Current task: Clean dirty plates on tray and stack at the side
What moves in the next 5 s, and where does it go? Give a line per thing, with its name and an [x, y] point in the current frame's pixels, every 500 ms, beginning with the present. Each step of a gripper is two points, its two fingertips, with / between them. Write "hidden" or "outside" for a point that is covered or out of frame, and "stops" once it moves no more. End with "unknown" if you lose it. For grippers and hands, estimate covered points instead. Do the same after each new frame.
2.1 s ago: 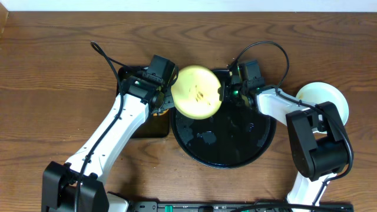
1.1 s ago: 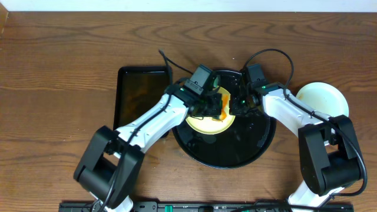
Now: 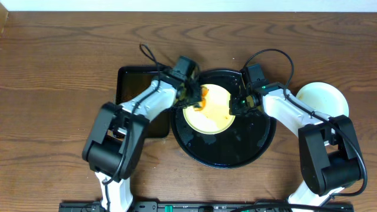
yellow plate: [209, 109] [209, 109] [210, 110] [210, 111] [210, 112] [209, 112] [208, 108] [222, 95] [233, 89] [240, 80] [265, 81]
green and orange sponge: [199, 98] [204, 98] [216, 105] [204, 102] [186, 106] [164, 97] [152, 96] stops
robot's left gripper: [195, 100]/[196, 100] [201, 98]/[202, 98] [211, 104]/[212, 104] [195, 98]/[195, 98] [184, 101]/[185, 101] [154, 96]/[156, 96] [148, 96]/[149, 96] stops
robot's right gripper: [234, 110]/[234, 110] [234, 110]/[234, 110] [235, 110]/[235, 110] [235, 110]/[235, 110] [235, 111]/[235, 111] [235, 113]/[235, 113] [229, 106]/[229, 106] [245, 89]/[245, 89] [264, 76]/[264, 76] [261, 73]/[261, 73] [264, 72]/[264, 72]

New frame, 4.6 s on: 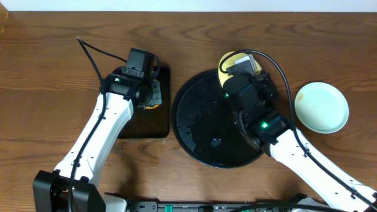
yellow plate: [241, 78] [272, 82] [302, 86] [312, 97] [322, 108] stops
green and orange sponge: [152, 96] [152, 96] [152, 96] [152, 95] [151, 93] [153, 104] [144, 105] stops
robot's left gripper: [148, 96]/[149, 96] [148, 96]/[149, 96] [148, 96]/[149, 96] [148, 96]/[149, 96] [147, 93]/[148, 93] [149, 105]/[150, 105] [141, 105]/[143, 105] [133, 95]/[152, 97] [124, 126]/[146, 123] [115, 125]/[141, 124] [113, 127]/[139, 126]
robot's right gripper: [263, 72]/[263, 72] [266, 72]/[266, 72] [333, 91]/[333, 91] [347, 106]/[353, 109] [303, 98]/[312, 102] [292, 97]/[302, 100] [292, 97]/[302, 100] [280, 93]/[290, 94] [253, 116]/[280, 115] [272, 122]/[305, 119] [271, 137]/[302, 135]

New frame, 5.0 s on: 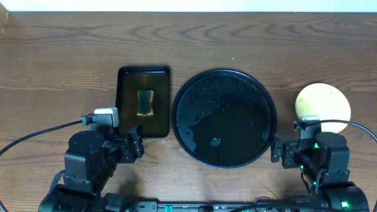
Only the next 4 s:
robot's left gripper: [113, 127]/[139, 126] [113, 127]/[139, 126] [113, 127]/[139, 126] [113, 127]/[139, 126] [109, 130]/[135, 128] [101, 120]/[125, 117] stops
robot's right gripper: [271, 137]/[302, 135] [274, 122]/[309, 117] [271, 122]/[303, 119] stops

